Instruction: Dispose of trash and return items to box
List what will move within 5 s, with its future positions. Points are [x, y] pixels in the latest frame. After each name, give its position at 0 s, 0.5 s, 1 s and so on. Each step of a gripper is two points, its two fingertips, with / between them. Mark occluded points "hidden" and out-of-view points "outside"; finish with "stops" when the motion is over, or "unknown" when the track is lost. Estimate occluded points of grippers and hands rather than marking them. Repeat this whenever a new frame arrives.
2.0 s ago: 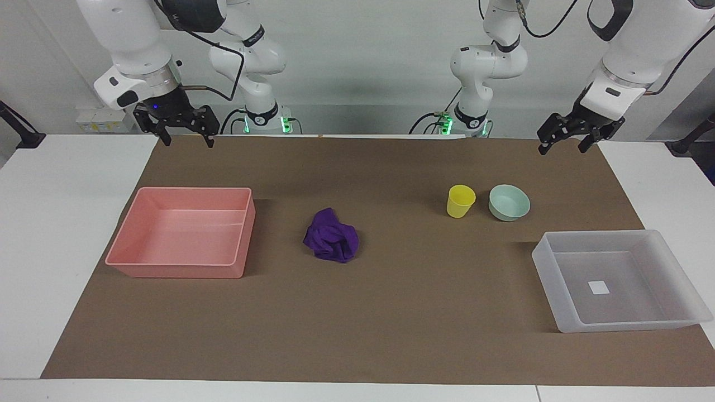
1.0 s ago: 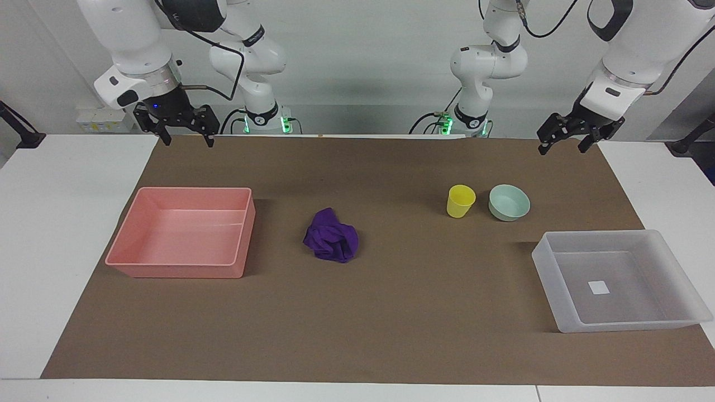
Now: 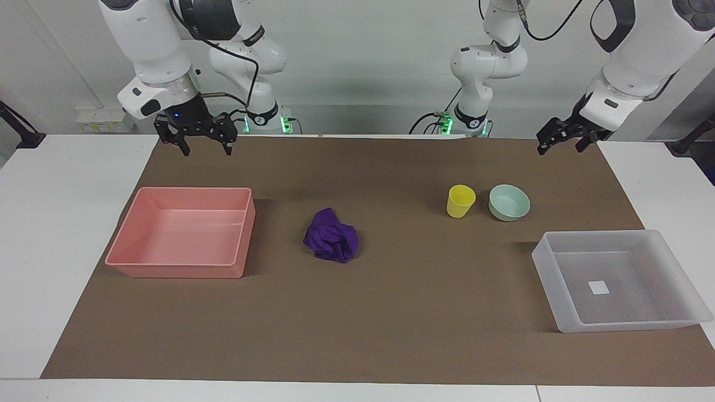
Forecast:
purple crumpled cloth: [331, 236] [331, 236] [331, 236] [331, 238] [330, 239] [324, 239] [288, 203] [218, 180] [179, 207] [193, 233] [195, 233]
pale green bowl: [509, 202] [509, 202] [509, 202] [512, 201] [541, 188] [577, 196] [613, 262] [607, 270] [600, 278] stops
robot's left gripper: [533, 167]/[564, 163] [521, 189]/[547, 190] [515, 198]/[537, 199] [521, 203]/[522, 203] [561, 188]/[562, 188] [606, 220]/[607, 220] [629, 263]/[629, 263] [621, 270]/[623, 270] [622, 270]/[646, 267] [592, 203]/[621, 206] [497, 183]/[527, 185]
robot's right gripper: [247, 178]/[284, 177] [298, 226]/[331, 222] [317, 243]/[347, 239] [321, 243]/[338, 241] [323, 241]/[325, 241] [316, 236]/[318, 236] [280, 190]/[282, 190] [195, 170]/[198, 170] [172, 215]/[174, 215] [181, 232]/[191, 233] [193, 214]/[226, 217]

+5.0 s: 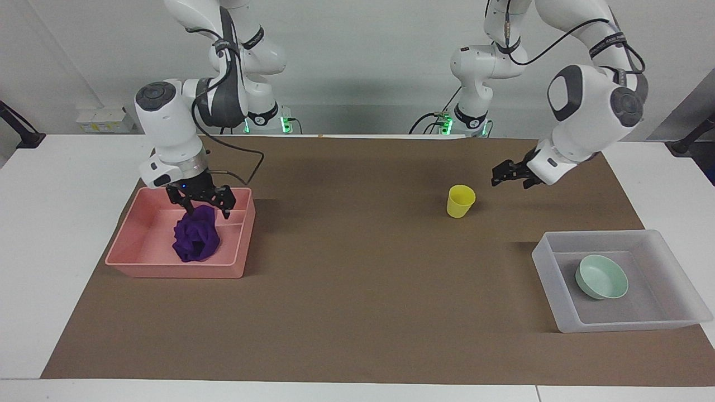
yellow cup: [460, 201] [460, 201] [461, 202] [472, 198] [557, 188] [614, 214] [616, 264] [610, 278] stops
robot's left gripper: [498, 183]/[528, 185] [465, 195]/[491, 198] [470, 206]/[472, 206] [508, 193]/[509, 193] [594, 187]/[595, 187] [634, 230]/[635, 229] [622, 265]/[623, 264] [630, 270]/[646, 260] [606, 222]/[634, 211] [558, 175]/[592, 166] [553, 151]/[589, 145]
robot's right gripper: [193, 214]/[225, 217] [181, 166]/[218, 171] [157, 126]/[196, 132] [158, 128]/[196, 133] stops

